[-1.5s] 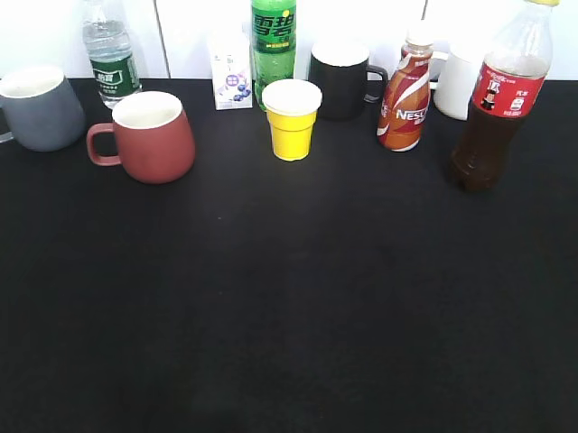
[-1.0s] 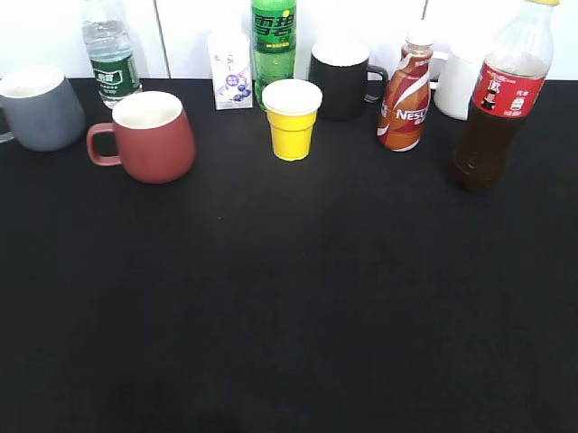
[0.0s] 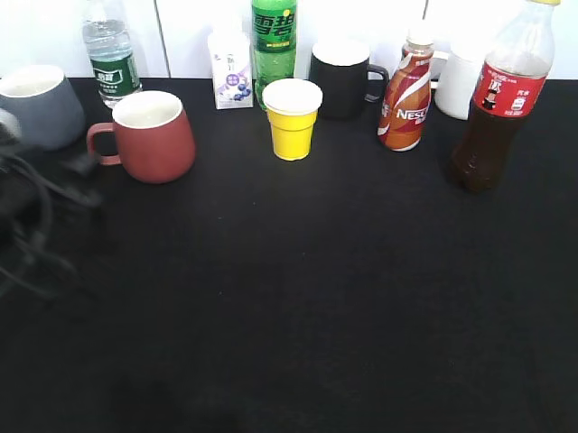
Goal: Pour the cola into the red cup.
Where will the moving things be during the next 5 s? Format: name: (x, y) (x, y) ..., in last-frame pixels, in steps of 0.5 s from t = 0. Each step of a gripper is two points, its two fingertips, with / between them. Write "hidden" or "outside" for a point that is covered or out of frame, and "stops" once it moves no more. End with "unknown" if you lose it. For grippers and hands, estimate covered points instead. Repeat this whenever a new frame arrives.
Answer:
red mug: (148, 137) (148, 137) (148, 137) (149, 108) (165, 115) (175, 130) (175, 135) (175, 135) (179, 139) (193, 152) (345, 109)
cola bottle with red label: (504, 99) (504, 99) (504, 99) (504, 99) (504, 99) (504, 99) (504, 99) (504, 99) (506, 96) (514, 84) (548, 11)
robot's left gripper: (45, 158)/(94, 165) (53, 156)/(99, 158) (72, 136)/(111, 139) (104, 107)/(110, 108) (143, 87)/(148, 91) (144, 90)/(149, 94) (143, 93)/(148, 97) (143, 93)/(148, 97) (143, 93)/(148, 97) (163, 105)/(168, 109) (314, 54)/(319, 58)
robot's right gripper: outside outside outside outside outside outside (520, 145)/(576, 140) (477, 111)/(533, 109) (474, 88)/(515, 85) (482, 80)/(524, 76) (493, 1)/outside

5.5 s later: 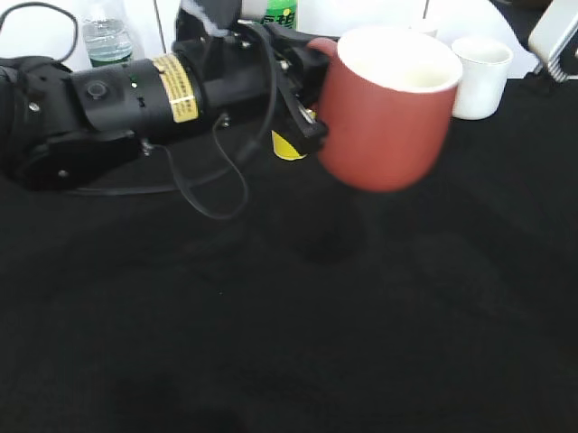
red mug: (386, 107) (406, 105) (407, 108) (403, 113) (401, 118) (411, 94) (316, 29) (222, 81) (164, 119) (175, 125) (174, 129)
cola bottle with red label: (551, 0) (567, 0) (570, 2) (569, 3) (569, 5) (556, 0) (523, 4) (517, 12) (513, 17) (521, 11) (538, 2)
robot's left gripper: (346, 55)/(352, 60) (365, 49)/(372, 54) (364, 50)/(372, 55) (358, 63)/(365, 68) (356, 67)/(364, 72) (365, 40)/(374, 44) outside (112, 21)/(118, 23) (134, 102)/(140, 103) (143, 115)/(153, 117) (93, 132)/(113, 137)

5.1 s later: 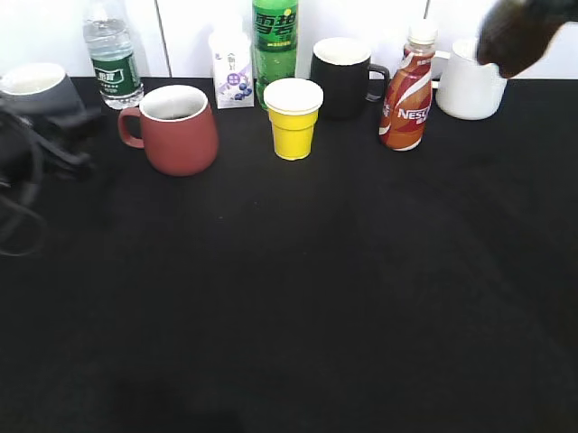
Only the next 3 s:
cola bottle with red label: (541, 0) (508, 87) (503, 92) stops
robot's left gripper: (80, 116)/(101, 121) (63, 100)/(86, 107) (50, 86)/(74, 93) outside/(11, 194) outside stops
robot's right gripper: outside (478, 82)/(519, 79) (477, 106)/(530, 103) (524, 126)/outside outside stops

